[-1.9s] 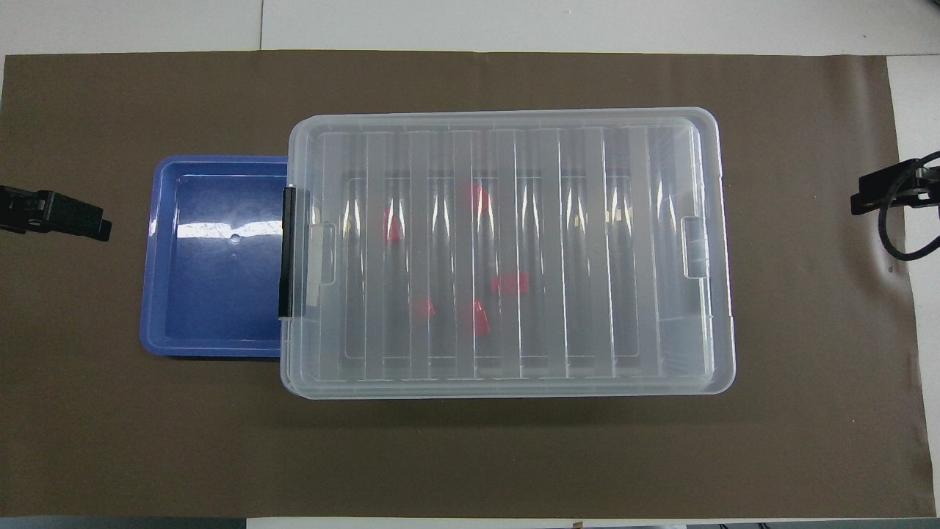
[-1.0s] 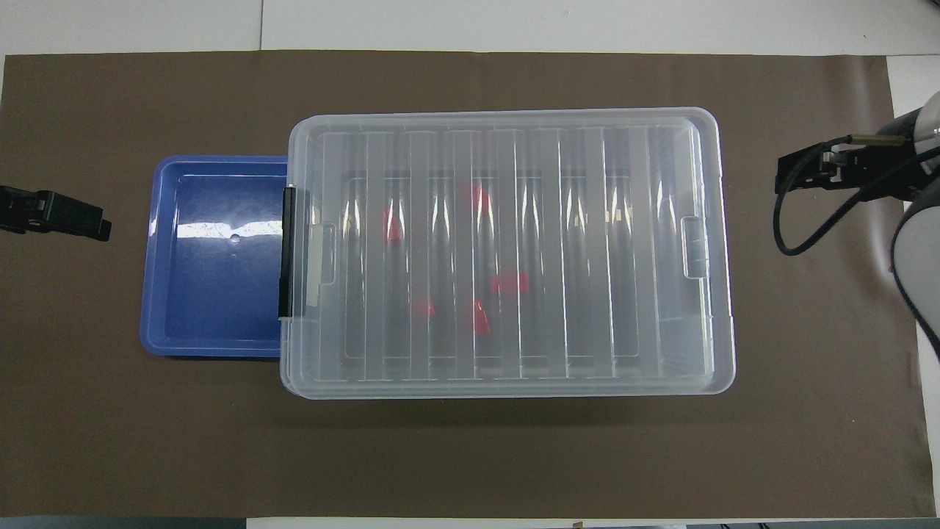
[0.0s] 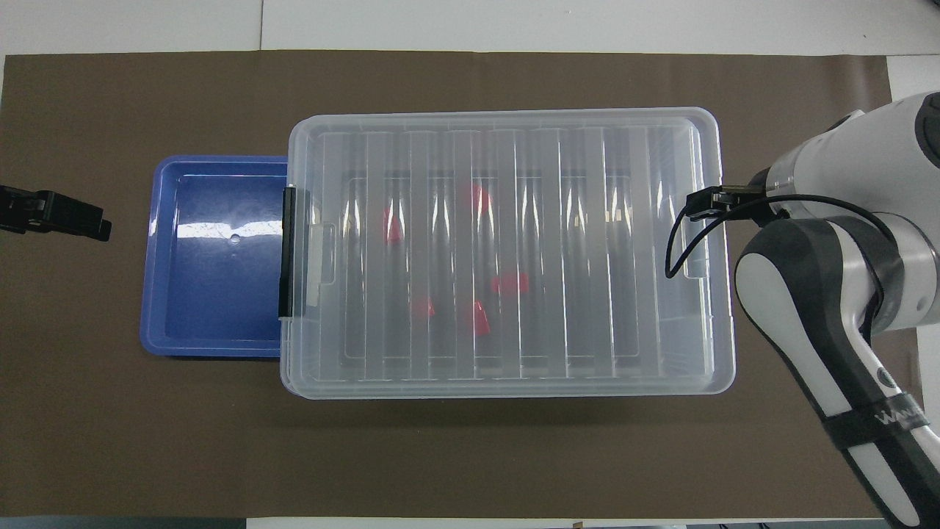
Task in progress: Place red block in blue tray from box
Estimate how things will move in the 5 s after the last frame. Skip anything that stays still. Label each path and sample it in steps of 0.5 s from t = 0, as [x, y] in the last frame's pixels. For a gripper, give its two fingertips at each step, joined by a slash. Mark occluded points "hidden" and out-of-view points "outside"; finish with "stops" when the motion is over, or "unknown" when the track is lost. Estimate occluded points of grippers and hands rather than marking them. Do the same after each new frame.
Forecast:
clear plastic lid: [508, 253] [521, 253] [553, 253] [584, 254] [610, 254] [629, 255] [650, 256] [664, 256] [673, 256] stops
robot's left gripper: [97, 228]/[20, 223] [97, 228]/[20, 223] [97, 228]/[20, 223] [98, 229]/[21, 223] [99, 227]/[21, 221] [107, 219]/[29, 211] [252, 208]/[177, 211] [369, 206]/[305, 219] [393, 204]/[336, 217] [408, 215]/[356, 225] [408, 222]/[358, 232]
robot's right gripper: [760, 217]/[698, 212] [782, 223]/[720, 221] [812, 219]/[751, 222] [842, 218]/[781, 224] [872, 218]/[811, 225] [897, 217]/[835, 227] [919, 221]/[857, 231] [932, 223]/[870, 235] [939, 225]/[877, 236] outside/[883, 237] outside/[883, 227]

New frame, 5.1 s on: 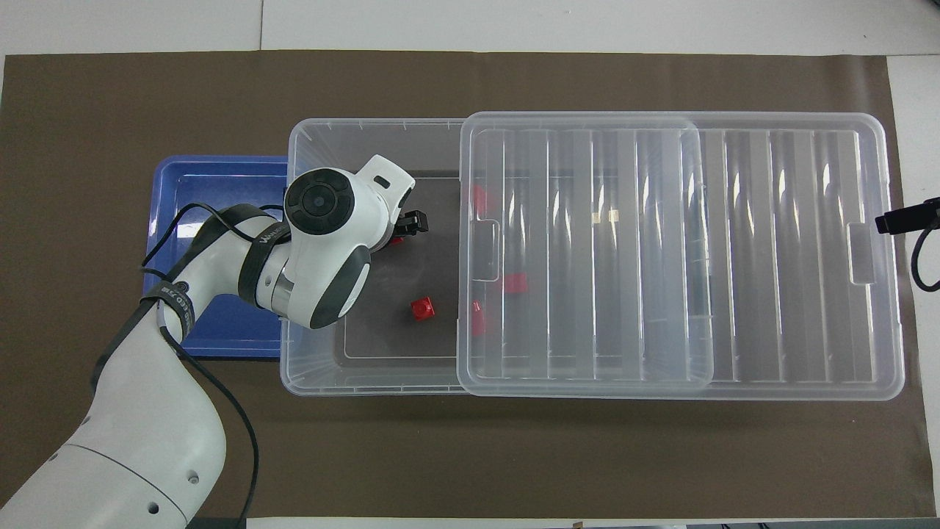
clear plastic lid: [677, 256] [677, 256] [677, 256] [677, 256] [677, 256] [674, 255] [654, 254] [601, 252] [550, 251] [518, 252] [510, 253]
red block: [389, 226] [396, 226] [383, 219] [336, 226] [251, 226] [213, 229] [218, 232] stops
robot's left gripper: [408, 223]/[359, 233] [401, 214]/[380, 219] [388, 205]/[369, 210] [348, 215]/[325, 221] [249, 213]/[226, 216] [221, 224]/[200, 225] [224, 226]/[205, 226] [240, 226]/[198, 226] [236, 214]/[178, 213] [185, 216]/[114, 214] [131, 200]/[54, 200]
robot's right gripper: outside/[883, 224] outside/[879, 218] outside/[876, 222] outside/[922, 218] outside [923, 233]/[923, 233] [872, 220]/[871, 220] [819, 213]/[819, 214] [771, 212]/[770, 212] [734, 213]/[734, 213] [732, 214]/[732, 214]

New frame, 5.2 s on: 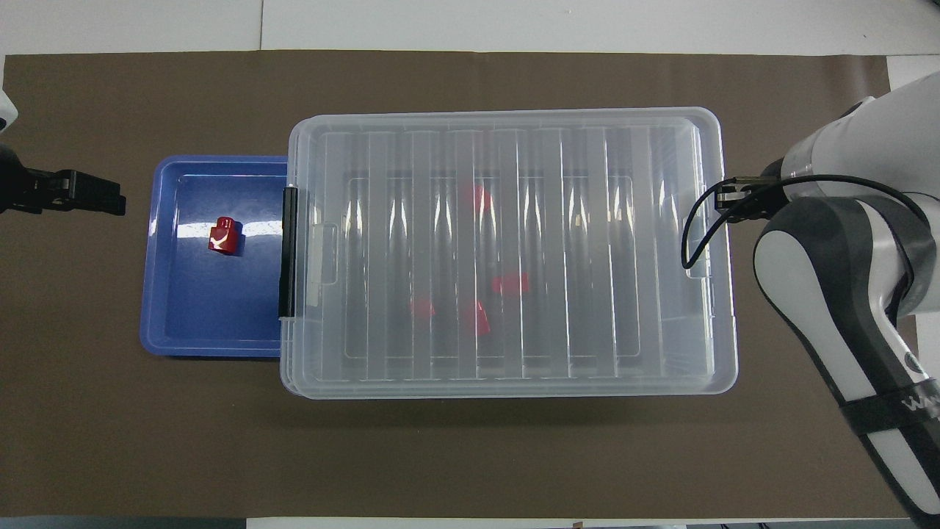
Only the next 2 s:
robot's left gripper: [112, 203]/[35, 203] [105, 210]/[27, 209] [98, 216]/[20, 215] [106, 220]/[28, 218] [111, 221]/[34, 219]
robot's right gripper: [732, 214]/[732, 214] [785, 207]/[784, 207] [877, 219]/[824, 213] [914, 219]/[835, 212] [909, 218]/[829, 212]

